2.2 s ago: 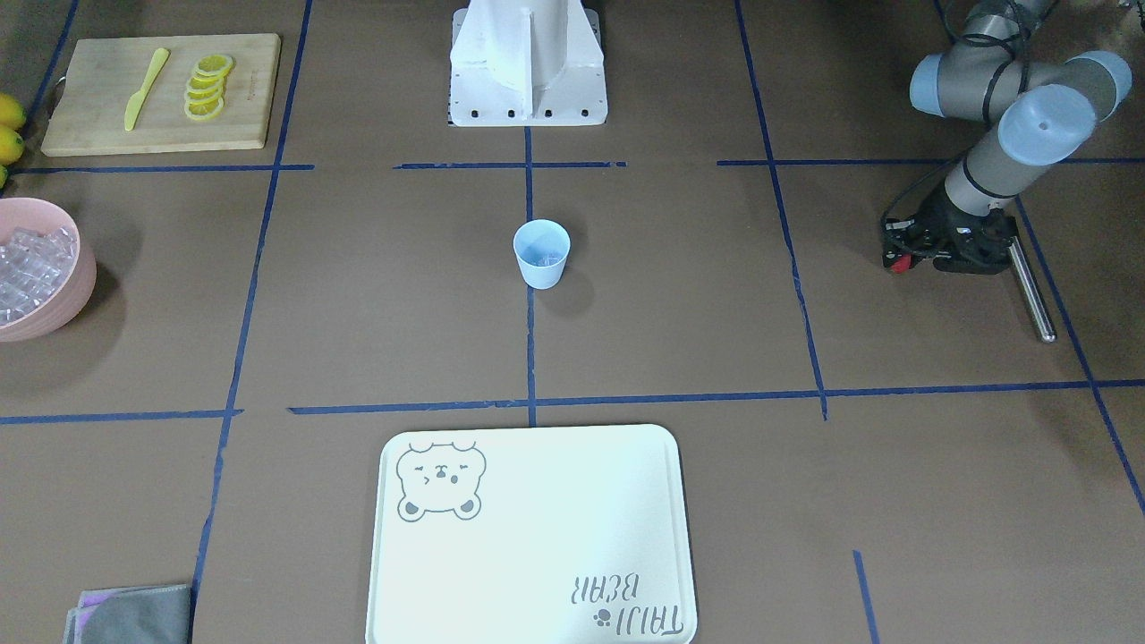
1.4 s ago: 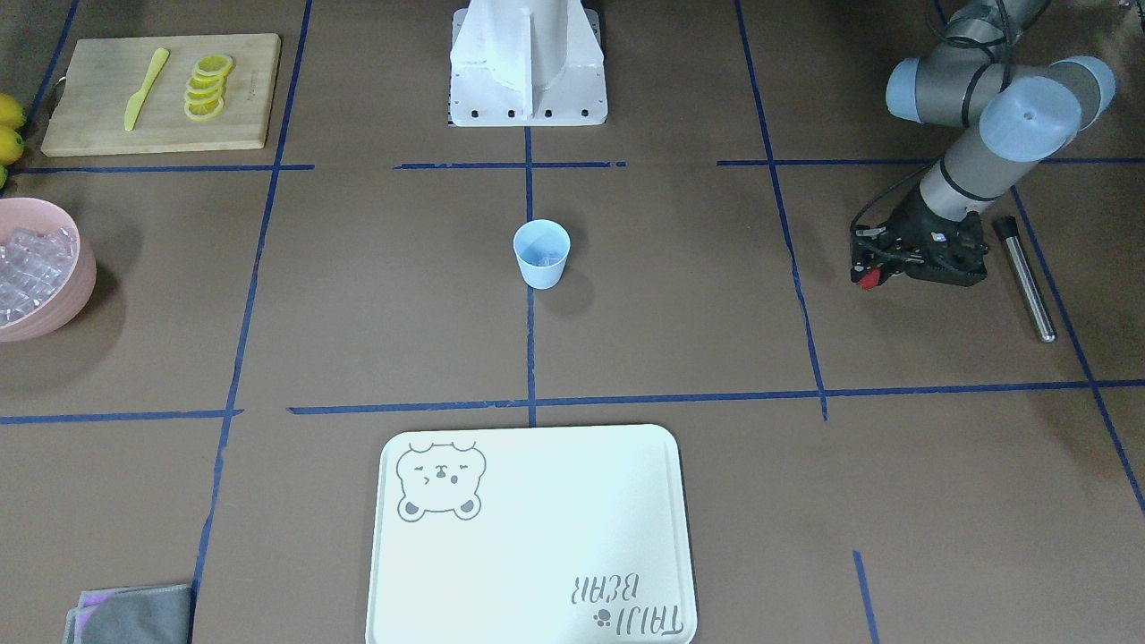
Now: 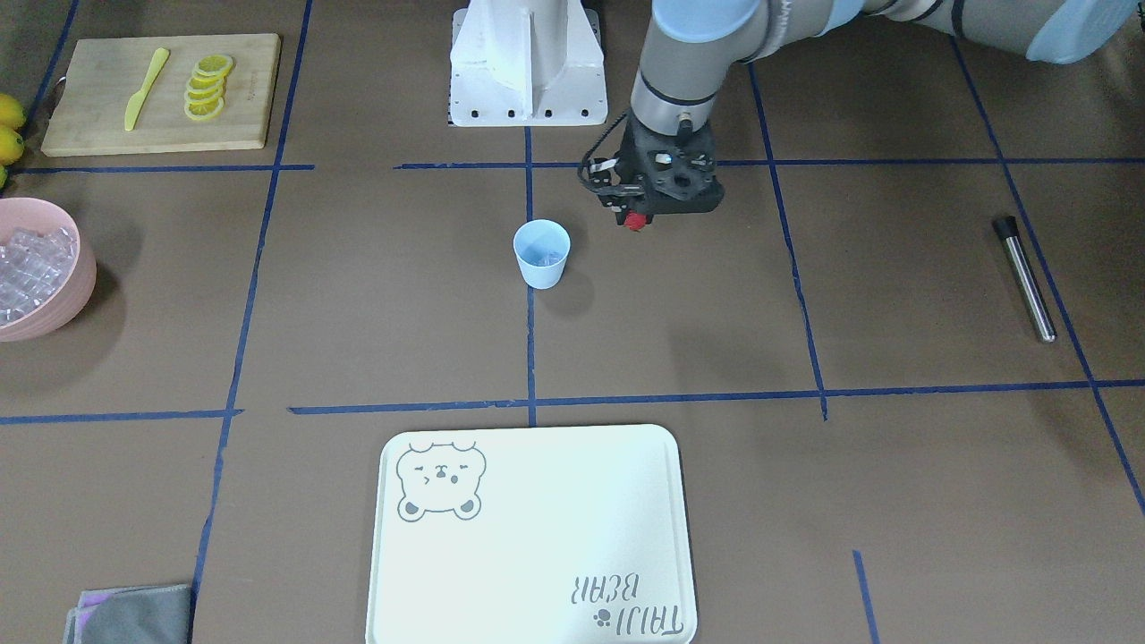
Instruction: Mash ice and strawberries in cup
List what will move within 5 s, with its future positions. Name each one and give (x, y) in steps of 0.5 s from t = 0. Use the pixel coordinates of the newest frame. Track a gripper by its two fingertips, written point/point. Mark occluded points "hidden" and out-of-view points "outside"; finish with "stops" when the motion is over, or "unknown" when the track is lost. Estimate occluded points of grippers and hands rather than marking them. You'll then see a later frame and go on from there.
red strawberry: (633, 220) (593, 234) (552, 247) (531, 254) stops
robot's left gripper: (600, 221)/(576, 223) (547, 226)/(524, 228) (558, 224)/(513, 228) (613, 220)/(545, 221) (790, 254)/(719, 248) (1046, 286)/(966, 281) outside/(1074, 300) outside/(1082, 308) (1089, 320)/(1032, 321) (1056, 317)/(1003, 317) (1053, 314)/(1008, 316)

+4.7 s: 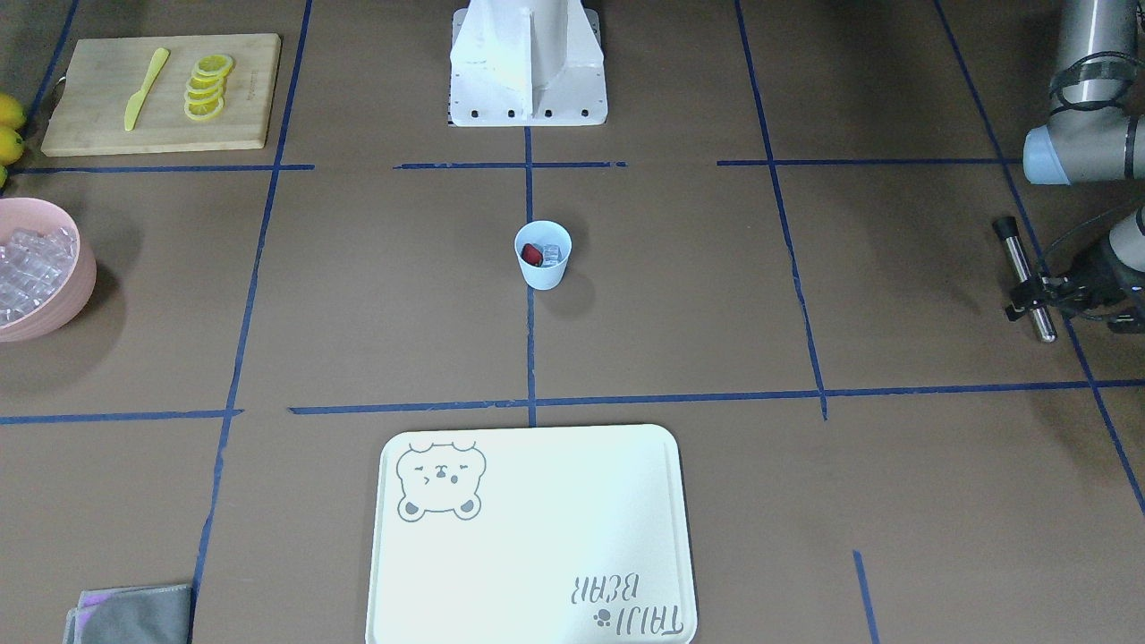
steel muddler with black tip: (1025, 279) (1025, 279) (1021, 287) (1009, 310) (997, 333) (951, 345) (812, 325) (700, 277) (606, 211) (561, 189) (547, 194)
robot's left gripper: (1054, 315)/(1005, 317) (1051, 315)/(1009, 317) (1045, 316)/(1012, 317) (1033, 322)/(1016, 322) (1027, 351)/(1008, 346) (984, 397)/(961, 385) (865, 368)/(842, 347) (663, 286)/(647, 262) (562, 172)/(552, 148) (552, 169)/(543, 147) (543, 183)/(534, 163)

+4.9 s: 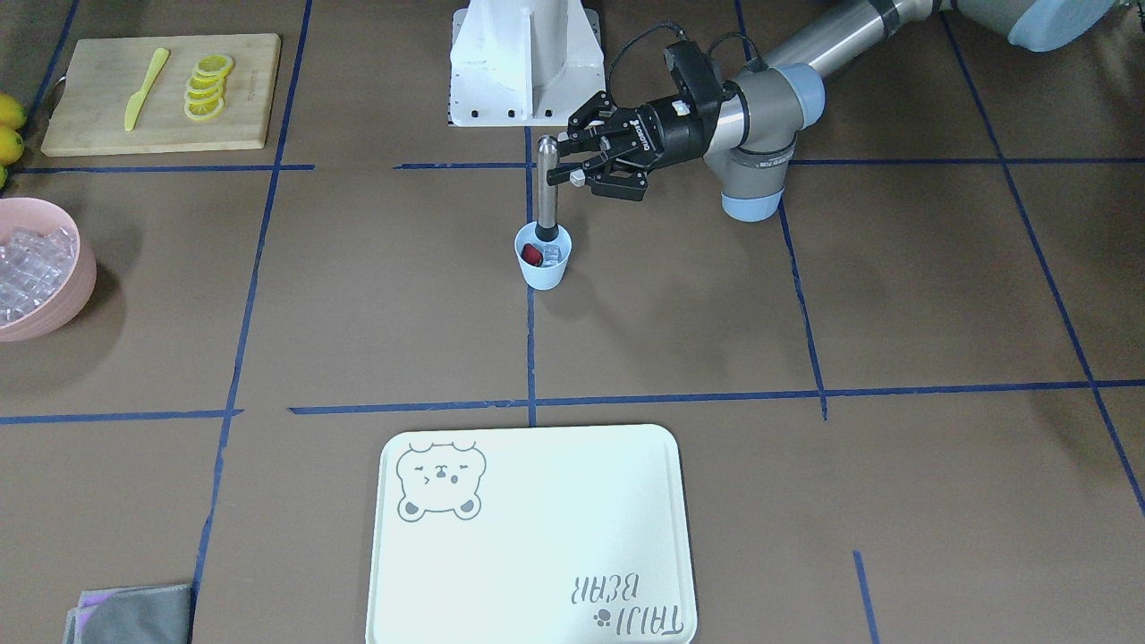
steel muddler with black tip: (547, 190) (547, 206) (548, 214) (549, 215) (554, 216) (599, 213) (644, 210) (714, 210) (812, 218) (923, 231) (1007, 245)
robot's left gripper: (543, 178)/(535, 158) (543, 197)/(534, 178) (540, 208)/(532, 189) (539, 201)/(529, 182) (547, 210)/(536, 188) (561, 216)/(546, 197) (620, 223)/(601, 208) (766, 238)/(743, 228) (946, 255)/(919, 255) (1020, 260)/(995, 263) (1026, 293)/(1005, 295)

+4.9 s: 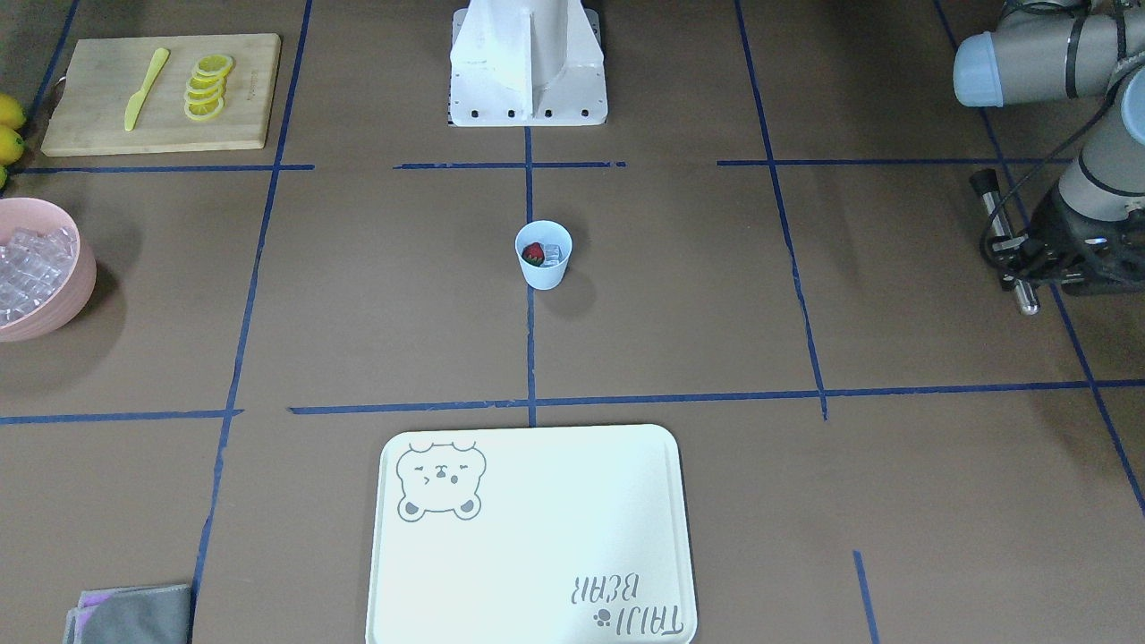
steel muddler with black tip: (1005, 241) (1011, 253) (1016, 265) (1021, 277) (1019, 281) stops
robot's left gripper: (1025, 283)/(1003, 285) (1032, 309)/(1012, 310) (1037, 315)/(1017, 316) (1035, 316)/(1017, 318) (1034, 319)/(1016, 320) (1040, 319)/(1009, 321) (1075, 308)/(1013, 306) outside outside outside outside

